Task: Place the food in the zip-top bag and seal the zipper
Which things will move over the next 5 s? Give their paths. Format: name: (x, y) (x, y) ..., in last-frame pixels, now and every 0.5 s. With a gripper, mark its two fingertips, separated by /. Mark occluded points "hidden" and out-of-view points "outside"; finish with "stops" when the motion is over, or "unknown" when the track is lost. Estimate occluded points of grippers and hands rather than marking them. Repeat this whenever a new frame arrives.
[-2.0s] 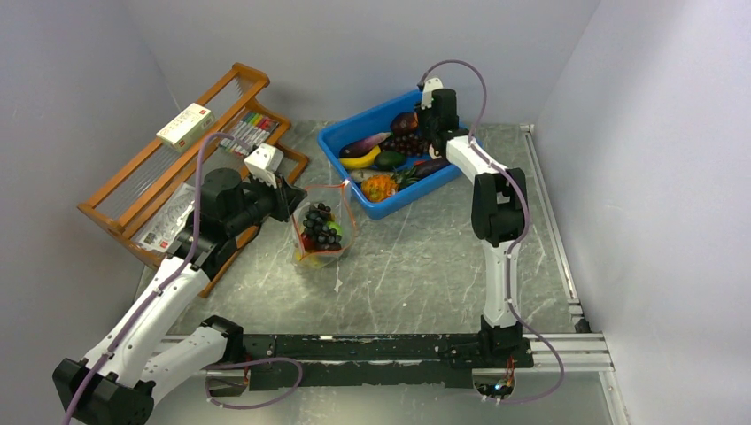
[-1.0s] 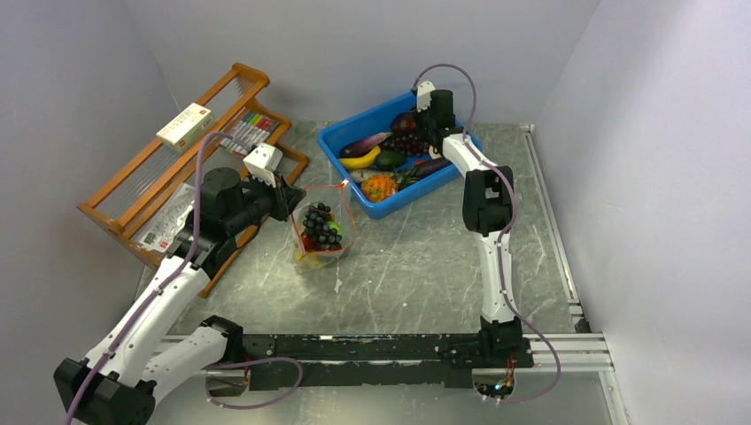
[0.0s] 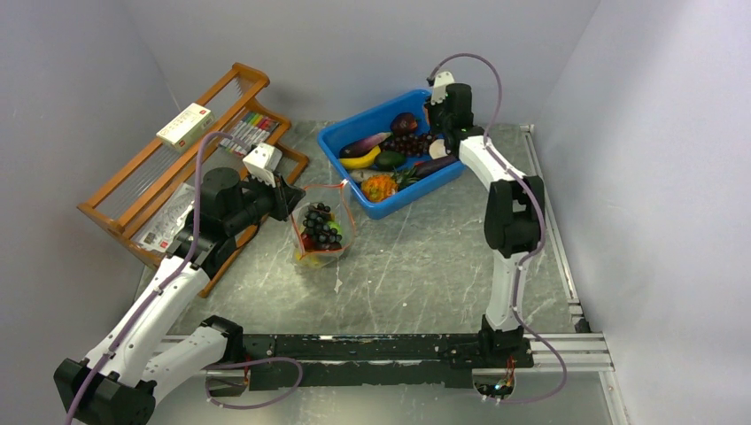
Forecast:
orange toy food piece: (429, 115) (417, 117) (394, 137) (357, 175) (329, 208) (319, 206) (321, 240) (322, 242) stops
robot's right gripper: (430, 118)/(434, 116) (422, 118)/(427, 117) (407, 137)/(412, 135) (365, 178)/(367, 173) (339, 216)/(340, 210) (329, 210)/(331, 204) (326, 218)/(330, 202) (340, 193)/(345, 175) (351, 197)/(352, 174) (344, 197)/(342, 174) (338, 189)/(338, 188)

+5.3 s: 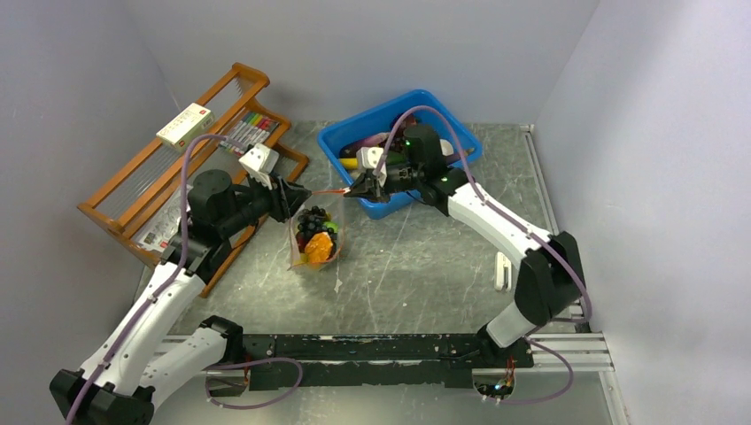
clear zip-top bag with red zipper: (318, 230) (344, 243) (352, 243) (347, 240) (346, 243) (345, 247) (343, 249) (337, 252) stops
orange toy food piece: (318, 248) (350, 260) (355, 261) (336, 258) (326, 246) (322, 242) (320, 248) (315, 257) (319, 263) stops
black grape bunch: (316, 229) (340, 239) (349, 242) (346, 244) (341, 247) (338, 249) (336, 253) (335, 258) (342, 260) stops
round green fruit: (326, 232) (352, 235) (363, 234) (367, 245) (359, 259) (355, 267) (353, 270) (353, 271) (360, 272) stops
yellow banana bunch: (313, 249) (347, 255) (356, 252) (356, 254) (355, 258) (354, 262) (353, 265) stops
robot's left gripper: (304, 187)/(310, 191) (306, 178)/(318, 205) (325, 184)/(333, 211) (332, 188)/(337, 216) (336, 196)/(341, 223) (341, 200)/(342, 225) (344, 212)/(344, 223) (344, 220)/(344, 223) stops
robot's right gripper: (343, 194)/(343, 193) (353, 200)/(353, 199) (351, 198)/(351, 197) (353, 198)/(354, 198) (348, 218)/(348, 217) (346, 223)/(347, 222) (343, 229)/(342, 228) (342, 229)/(341, 228) (347, 225)/(347, 224) (350, 224)/(350, 223) (347, 233)/(348, 221)

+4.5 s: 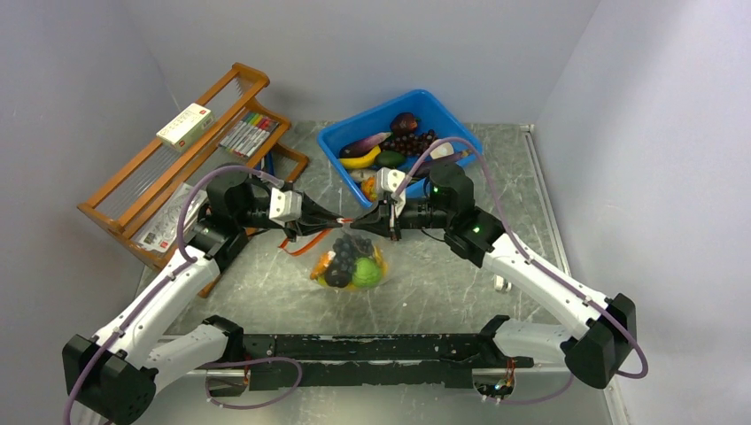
round green fruit: (365, 272) (361, 273) (361, 272) (370, 271) (376, 270) (370, 271) (356, 280) (358, 277) (356, 275) (354, 273) (350, 271)
yellow banana bunch: (353, 269) (349, 270) (348, 269) (356, 269) (362, 268) (355, 270) (337, 278) (338, 275) (336, 273) stops
robot's left gripper: (342, 220)/(342, 223) (342, 223)/(342, 226) (342, 222)/(342, 225) (341, 223)/(341, 226) (339, 225)/(339, 228) (338, 229)/(338, 232) stops
robot's right gripper: (350, 224)/(350, 223) (347, 233)/(348, 221) (344, 226)/(344, 225) (349, 224)/(349, 223) (354, 220)/(354, 219) (358, 229)/(358, 220) (350, 242)/(350, 225) (347, 225)/(347, 224) (353, 223)/(353, 222) (366, 213)/(366, 211) (362, 216)/(365, 206)

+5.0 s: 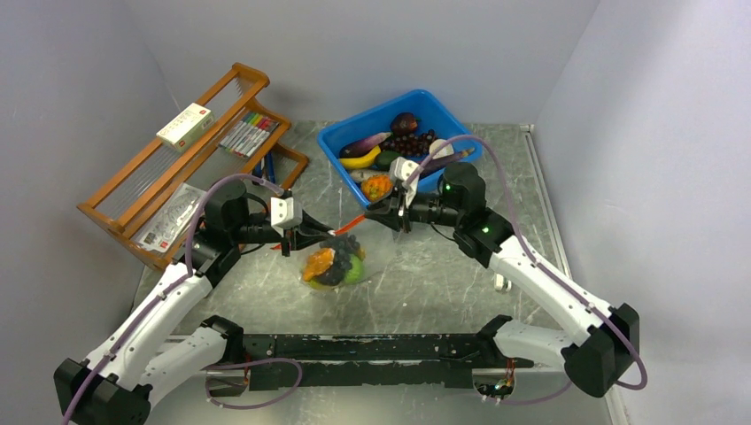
clear zip-top bag with red zipper: (338, 254) (331, 256) (327, 257) (330, 255) (339, 251) (350, 248) (363, 244) (361, 244) (359, 243) (348, 241) (337, 244)
orange toy food piece: (318, 263) (318, 266) (315, 265) (319, 262) (328, 257) (339, 252) (350, 247) (350, 245) (350, 243) (338, 239) (326, 238)
black grape bunch: (337, 258) (338, 262) (335, 263) (338, 260) (345, 255) (355, 251) (368, 247) (368, 246) (368, 245) (355, 245) (339, 249)
round green fruit: (350, 270) (350, 276) (346, 275) (349, 273) (357, 268) (366, 263) (378, 257) (378, 259) (377, 260) (362, 259) (345, 263)
yellow banana bunch: (332, 270) (333, 274) (329, 273) (331, 271) (338, 266) (348, 263) (362, 260) (361, 258) (359, 257) (346, 252) (332, 251)
robot's left gripper: (333, 232)/(333, 235) (333, 233)/(333, 236) (333, 234)/(334, 237) (333, 233)/(334, 236) (331, 230)/(331, 233) (324, 231)/(325, 234) (319, 235)/(319, 238) (315, 230)/(316, 233) (313, 226)/(314, 229) (311, 216)/(312, 219) (302, 208)/(303, 211)
robot's right gripper: (364, 214)/(366, 208) (341, 233)/(342, 212) (339, 240)/(339, 223) (344, 232)/(344, 230) (352, 223)/(352, 221) (362, 213)/(363, 212) (375, 205)/(376, 204) (386, 204)/(387, 202) (387, 211)/(388, 210) (388, 216)/(388, 215) (370, 232)/(370, 231)

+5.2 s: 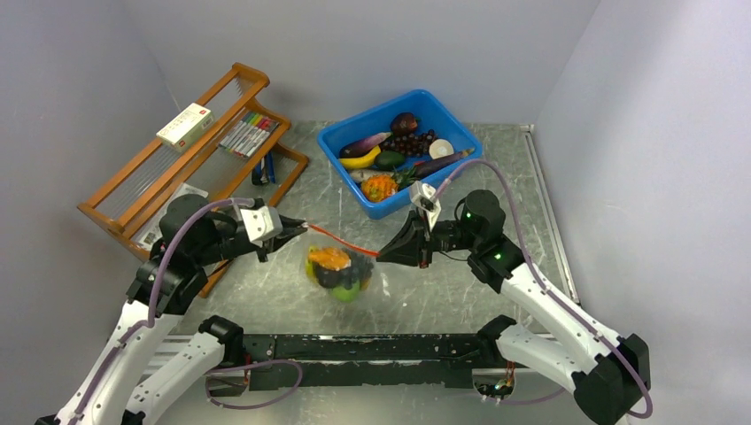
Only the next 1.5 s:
clear zip-top bag with red zipper: (340, 265) (358, 268) (366, 265) (367, 263)
orange toy food piece: (330, 258) (348, 253) (352, 247) (351, 245)
black grape bunch: (340, 270) (354, 270) (357, 262) (357, 258)
round green fruit: (345, 286) (358, 292) (361, 282) (360, 277)
yellow banana bunch: (334, 274) (343, 291) (346, 288) (346, 285)
robot's left gripper: (306, 223)/(307, 226) (322, 230)/(323, 232) (313, 203)/(325, 217) (272, 165)/(307, 184)
robot's right gripper: (376, 256)/(376, 255) (384, 236)/(384, 236) (389, 217)/(406, 207) (421, 176)/(457, 170)

